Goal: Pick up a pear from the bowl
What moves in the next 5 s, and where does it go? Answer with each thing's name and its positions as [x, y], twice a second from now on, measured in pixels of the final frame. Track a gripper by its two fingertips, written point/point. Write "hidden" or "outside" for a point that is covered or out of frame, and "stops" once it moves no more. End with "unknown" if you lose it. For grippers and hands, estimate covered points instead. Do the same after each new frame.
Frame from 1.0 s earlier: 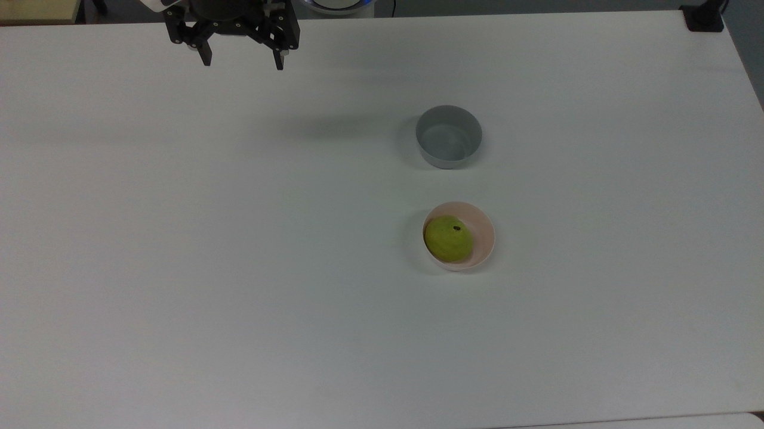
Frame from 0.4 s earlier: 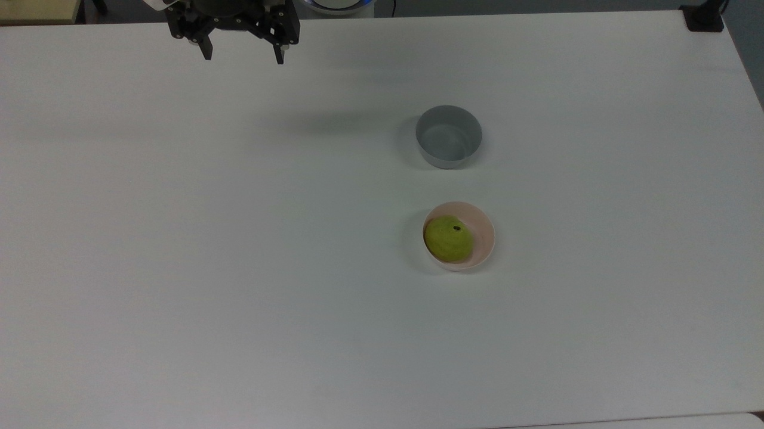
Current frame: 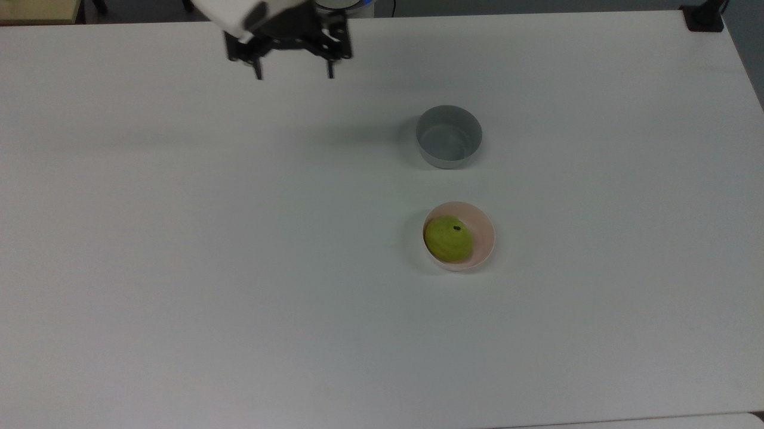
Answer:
green pear: [448, 238] [448, 238] [448, 238] [448, 238] [452, 240] [453, 234] [391, 187] [299, 154] [272, 152] [274, 169] [273, 173]
gripper: [267, 75]/[331, 74] [385, 142]/[448, 141] [410, 196]/[466, 195] [433, 228]/[484, 227] [436, 237]/[476, 236] [437, 236]/[480, 236] [373, 184]/[422, 184] [262, 146]/[310, 146] [247, 147]/[290, 146] [252, 170]/[292, 168] [248, 171]/[293, 169]

